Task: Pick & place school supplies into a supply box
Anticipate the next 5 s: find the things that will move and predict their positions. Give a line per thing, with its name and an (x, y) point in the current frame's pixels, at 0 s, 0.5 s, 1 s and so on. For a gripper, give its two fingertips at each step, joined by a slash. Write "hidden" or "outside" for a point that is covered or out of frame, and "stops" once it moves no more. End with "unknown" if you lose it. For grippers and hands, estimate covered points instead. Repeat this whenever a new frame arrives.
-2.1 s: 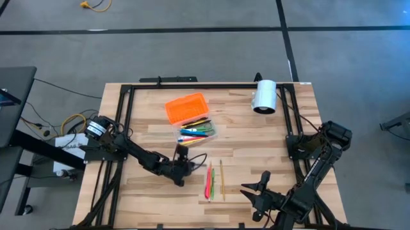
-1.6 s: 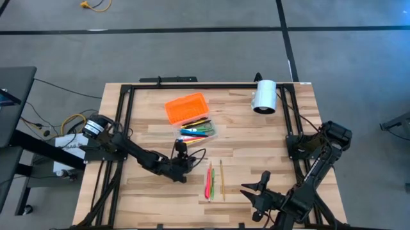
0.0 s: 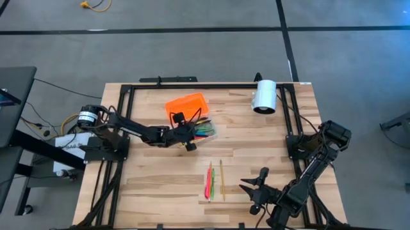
robot's left gripper: (197, 124)/(198, 128) (202, 146)/(202, 151) (191, 178)/(191, 182) (184, 185)/(184, 188) stops
robot's right gripper: (240, 184)/(241, 180) (232, 179)/(233, 175) (224, 173)/(226, 168) (219, 174)/(221, 171) (220, 174)/(223, 170) (224, 172)/(226, 169) (223, 173)/(225, 170) (221, 174)/(223, 171) (221, 175)/(223, 171) (222, 176)/(224, 173) (227, 178)/(229, 175)

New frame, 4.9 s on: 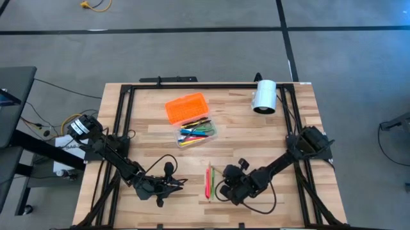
robot's right gripper: (227, 178)/(229, 174) (229, 179)/(230, 176) (229, 178)/(229, 177) (230, 180)/(231, 179) (231, 179)/(232, 179) (231, 177)/(231, 177) (230, 175)/(230, 175) (230, 172)/(230, 172) (234, 167)/(234, 167) (233, 167)/(233, 167) (228, 158)/(228, 158)

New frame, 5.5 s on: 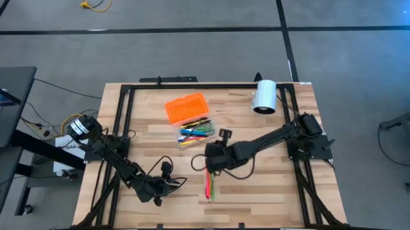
robot's left gripper: (181, 184)/(180, 186) (178, 187)/(178, 189) (178, 186)/(178, 189) (178, 186)/(178, 189) (178, 186)/(178, 188) (178, 186)/(178, 188) (182, 186)/(182, 188) (192, 184)/(191, 187) (207, 184)/(206, 186) (212, 182)/(210, 184) (211, 181)/(210, 183)
robot's right gripper: (212, 143)/(212, 143) (198, 127)/(198, 127) (195, 119)/(195, 119) (197, 122)/(197, 122) (196, 123)/(197, 121) (195, 125)/(195, 123) (203, 140)/(203, 138) (217, 161)/(218, 159) (232, 178)/(232, 176) (239, 186)/(240, 184) (238, 185)/(239, 183)

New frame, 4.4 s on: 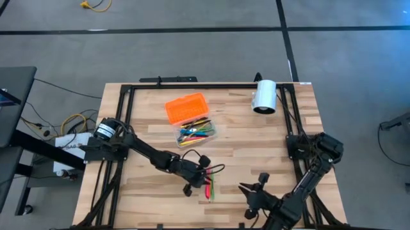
pink pen: (208, 183) (208, 183) (202, 183) (196, 184) (190, 185) (184, 187) (185, 187) (185, 185) stops
robot's left gripper: (212, 181)/(211, 183) (211, 181)/(210, 184) (209, 181)/(207, 183) (202, 179)/(201, 181) (192, 175)/(191, 177) (191, 179)/(190, 182) (190, 182)/(187, 188) (188, 181)/(187, 187) (186, 179)/(184, 186) (184, 177)/(182, 184) (183, 177)/(182, 182)

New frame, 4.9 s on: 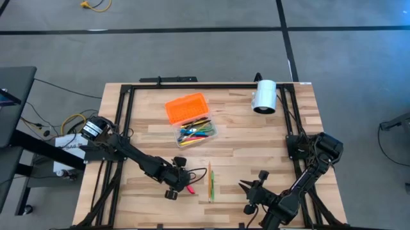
pink pen: (183, 183) (184, 182) (184, 182) (184, 182) (185, 183) (185, 182) (186, 180) (187, 180) (189, 179) (189, 173) (191, 163)
robot's left gripper: (183, 176)/(182, 182) (184, 179)/(183, 182) (184, 179)/(184, 182) (186, 180)/(185, 183) (186, 178)/(185, 181) (189, 175)/(188, 176) (189, 173)/(189, 175) (189, 173)/(189, 175) (190, 173)/(190, 174) (191, 168)/(190, 170) (192, 162)/(192, 163)

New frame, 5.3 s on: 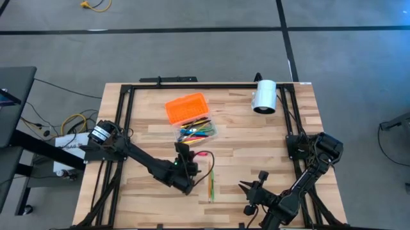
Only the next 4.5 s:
pink pen: (192, 154) (191, 132) (190, 128) (190, 133) (191, 136) stops
robot's left gripper: (194, 151)/(194, 152) (193, 131)/(193, 132) (192, 126)/(192, 127) (192, 124)/(192, 128) (189, 123)/(190, 128) (185, 147)/(185, 152) (181, 168)/(181, 174) stops
robot's right gripper: (239, 184)/(240, 182) (239, 183)/(240, 181) (240, 181)/(241, 179) (240, 181)/(241, 179) (240, 181)/(241, 179) (237, 182)/(238, 180) (217, 180)/(217, 178) (209, 183)/(210, 181) (209, 185)/(210, 183) (210, 187)/(210, 185)

